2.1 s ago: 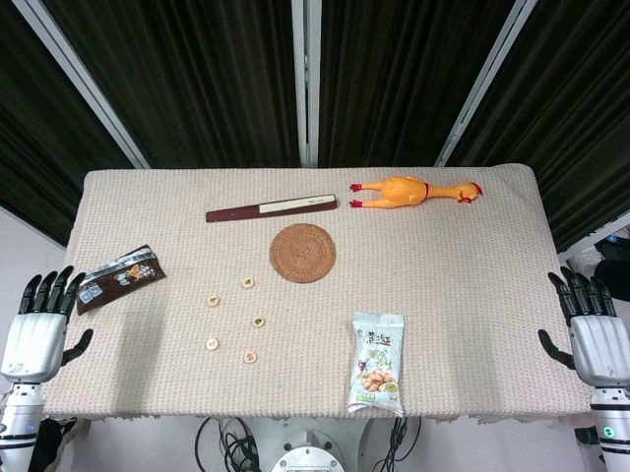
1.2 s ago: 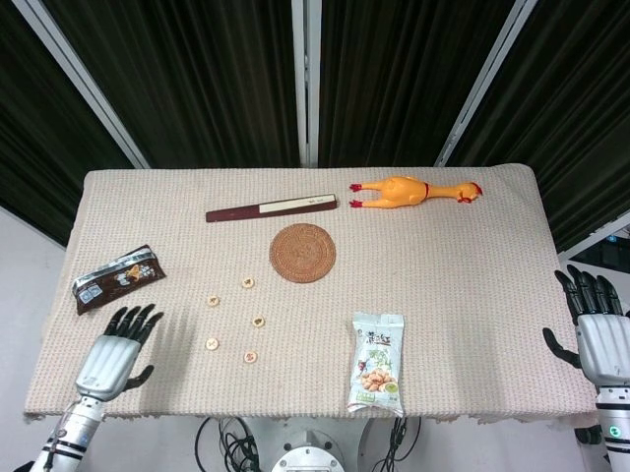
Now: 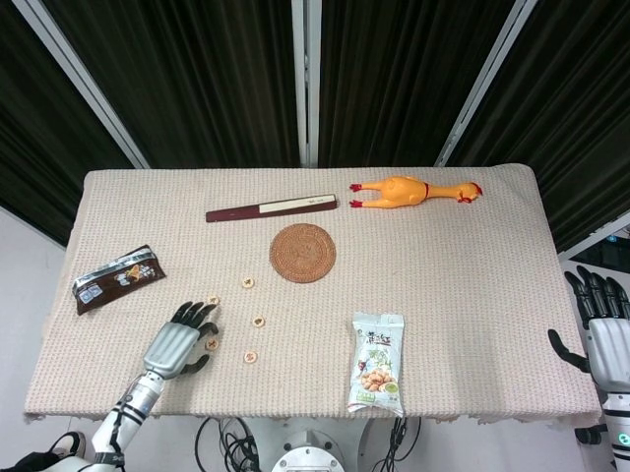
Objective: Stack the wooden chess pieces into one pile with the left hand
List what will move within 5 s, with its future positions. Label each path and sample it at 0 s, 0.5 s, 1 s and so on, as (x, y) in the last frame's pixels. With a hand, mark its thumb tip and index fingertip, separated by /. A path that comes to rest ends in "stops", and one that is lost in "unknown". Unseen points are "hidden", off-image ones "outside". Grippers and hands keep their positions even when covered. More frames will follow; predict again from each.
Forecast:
round wooden chess piece: (212, 344) (211, 344) (211, 343) (213, 330) (213, 310) (213, 302) (212, 300) (212, 300) hidden hidden hidden
left robot hand: (208, 356)/(217, 332) (211, 353)/(216, 336) (213, 350)/(216, 336) (215, 337)/(217, 323) (215, 318)/(217, 304) (215, 309)/(217, 295) (215, 308)/(217, 293) (218, 310)/(223, 287) (238, 302)/(245, 281) (247, 291)/(251, 271) (247, 289)/(249, 275)
right robot hand: (550, 330)/(566, 272) (551, 330)/(568, 272) (550, 329)/(568, 271) (551, 329)/(569, 272) (554, 328)/(572, 270) (556, 327)/(575, 268) (557, 326)/(577, 268) (558, 326)/(578, 268) (560, 326)/(582, 268) (566, 324)/(589, 266) (568, 323)/(592, 265)

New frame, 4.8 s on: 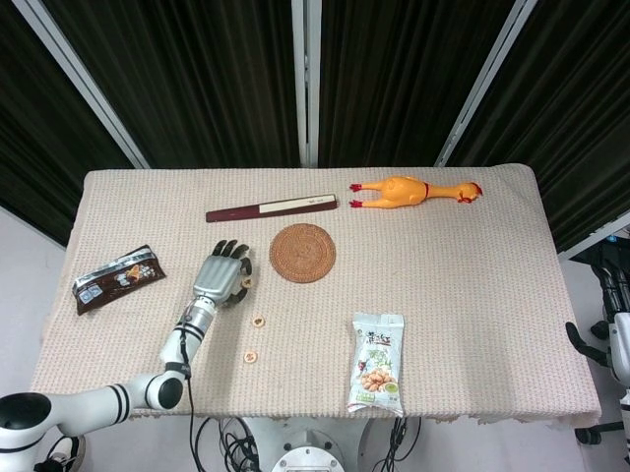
round wooden chess piece: (248, 282) (248, 282) (250, 284) (237, 289) (216, 298) stops
left robot hand: (246, 289)/(249, 274) (248, 290)/(250, 276) (250, 291)/(252, 278) (238, 297)/(240, 283) (218, 305)/(219, 291) (214, 308)/(215, 293) (214, 307)/(215, 292) (214, 307)/(216, 291) (215, 307)/(218, 290) (213, 309)/(217, 290) (208, 313)/(212, 292)
right robot hand: (568, 323)/(593, 265) (567, 323)/(591, 265) (568, 324)/(592, 265) (562, 324)/(585, 266) (558, 325)/(578, 267) (558, 325)/(578, 267) (559, 325)/(580, 267) stops

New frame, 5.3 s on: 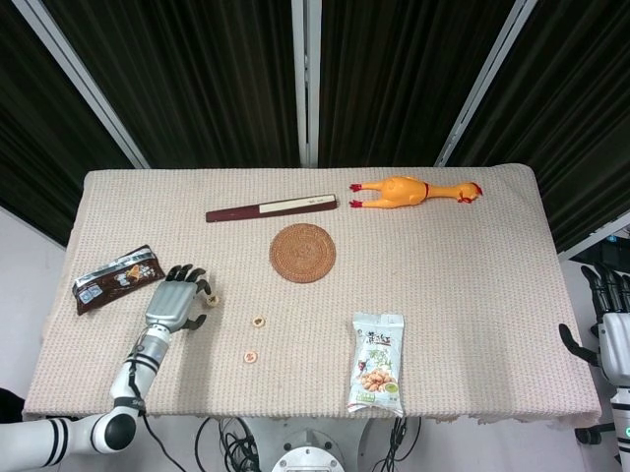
round wooden chess piece: (258, 322) (258, 322) (258, 322) (258, 322) (258, 322) (257, 322) (231, 306) (213, 301) (213, 299) (214, 299) hidden
left robot hand: (205, 316)/(209, 293) (225, 320)/(231, 296) (250, 324)/(258, 300) (256, 327)/(261, 310) (256, 327)/(260, 313) (256, 328)/(259, 316) (231, 313)/(233, 299) (214, 309)/(214, 294) (214, 306)/(214, 292) (212, 306)/(213, 290) (226, 314)/(232, 299)
right robot hand: (561, 324)/(583, 266) (564, 324)/(587, 266) (567, 324)/(593, 266) (573, 324)/(600, 267) (571, 324)/(598, 266) (572, 324)/(600, 266) (569, 325)/(594, 266) stops

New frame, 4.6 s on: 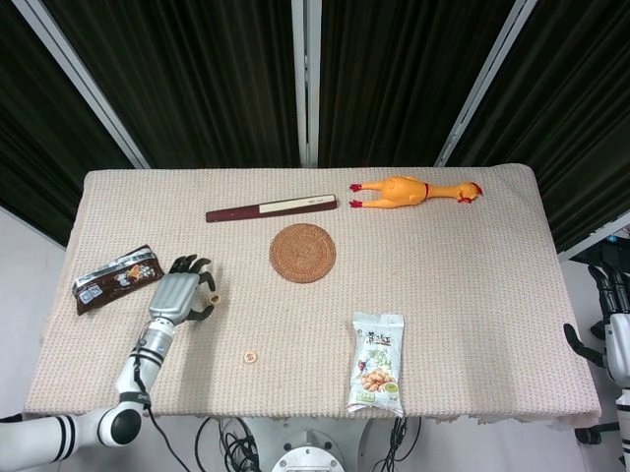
left robot hand: (212, 306)/(213, 290) (229, 316)/(236, 301) (224, 316)/(232, 302) (219, 315)/(227, 301) (215, 315)/(223, 301) (216, 315)/(223, 301) (222, 321)/(231, 305) (234, 344)/(244, 324) (238, 361)/(249, 338) (245, 368)/(255, 346) (247, 366)/(254, 350)

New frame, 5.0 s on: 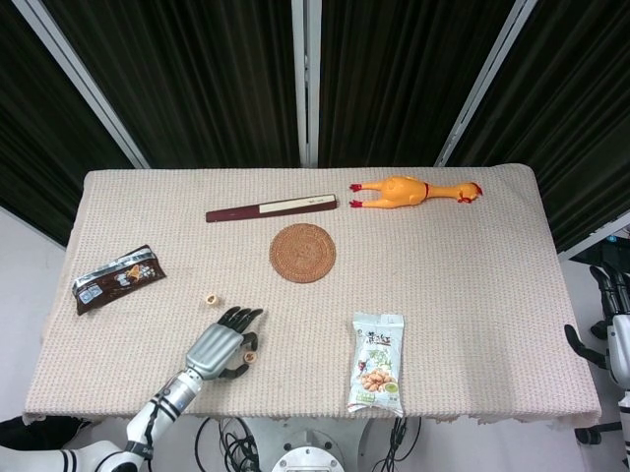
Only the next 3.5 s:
round wooden chess piece: (250, 357) (250, 357) (239, 341) (208, 304) (210, 301) stops
left robot hand: (247, 366)/(254, 350) (247, 364)/(253, 350) (236, 348)/(242, 334) (207, 311)/(210, 297) (209, 308)/(210, 295) stops

